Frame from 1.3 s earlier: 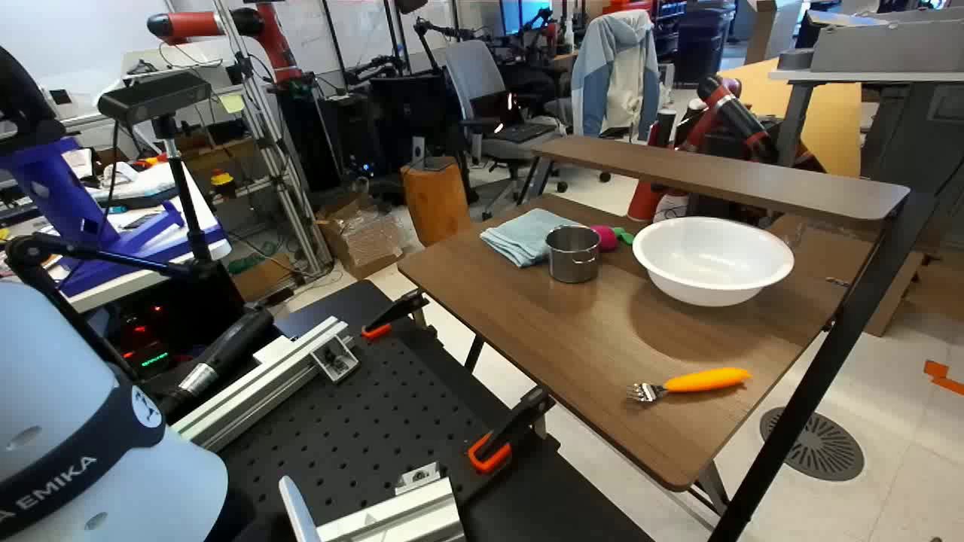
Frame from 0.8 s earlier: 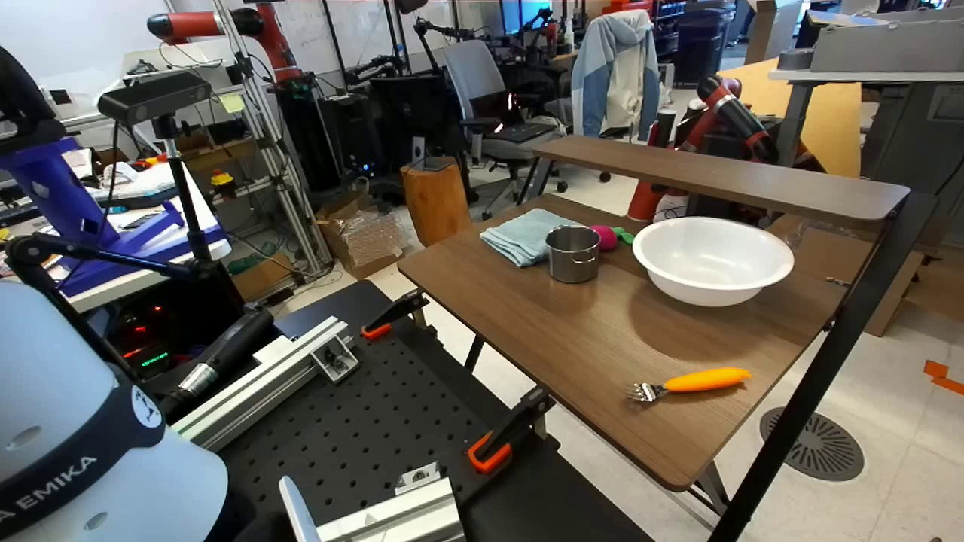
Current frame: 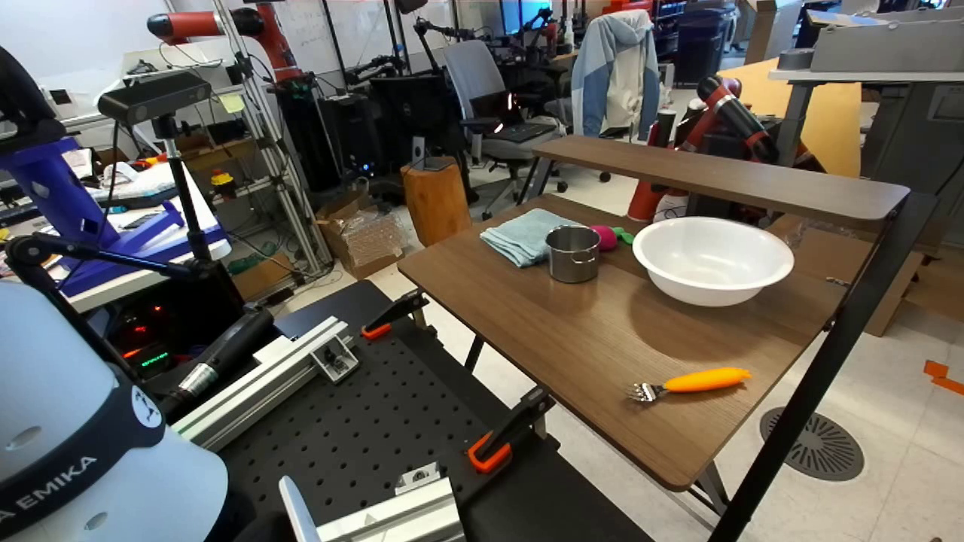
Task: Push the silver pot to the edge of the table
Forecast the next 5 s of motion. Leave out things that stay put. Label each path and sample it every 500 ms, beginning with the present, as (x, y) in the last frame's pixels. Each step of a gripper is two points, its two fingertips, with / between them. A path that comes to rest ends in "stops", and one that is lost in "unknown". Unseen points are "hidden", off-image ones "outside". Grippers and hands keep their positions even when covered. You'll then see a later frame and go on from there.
gripper: outside/(424, 4) outside/(424, 4) outside/(422, 10) (522, 9)/(442, 49) (564, 93)/(491, 97) (593, 129)/(534, 115) (590, 144)/(544, 127) (593, 179)/(556, 160) (586, 185)/(552, 168) (590, 187)/(555, 169) (607, 209)/(572, 190)

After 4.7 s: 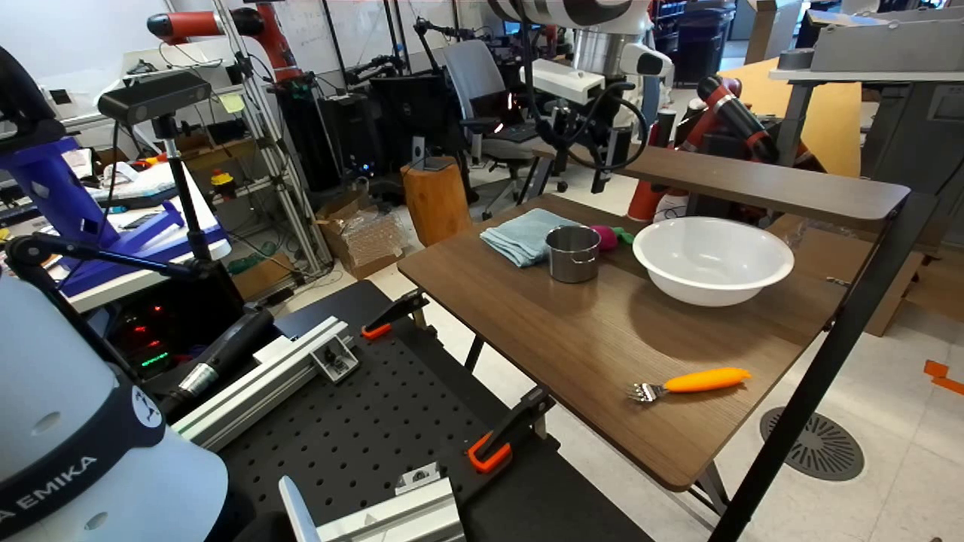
silver pot: (572, 254) (572, 254) (572, 254) (572, 254) (571, 255) (563, 257) (543, 262) (524, 269) (510, 280) (494, 295) (480, 307)
gripper: (596, 191)/(561, 173) (609, 217)/(574, 198) (612, 228)/(577, 209) (614, 236)/(579, 217) (607, 243)/(573, 225) (595, 254)/(562, 235) (575, 269)/(541, 250) (557, 276)/(522, 260) (542, 284)/(504, 268) (528, 303)/(487, 290) (517, 312)/(474, 302)

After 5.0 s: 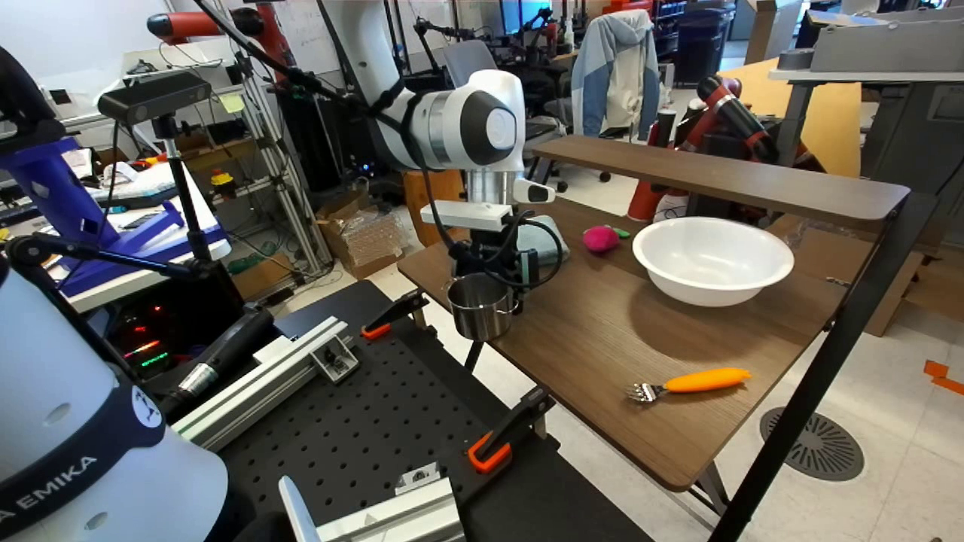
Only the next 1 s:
gripper: (517, 312)/(474, 302) (517, 307)/(473, 299) (544, 260)/(498, 254)

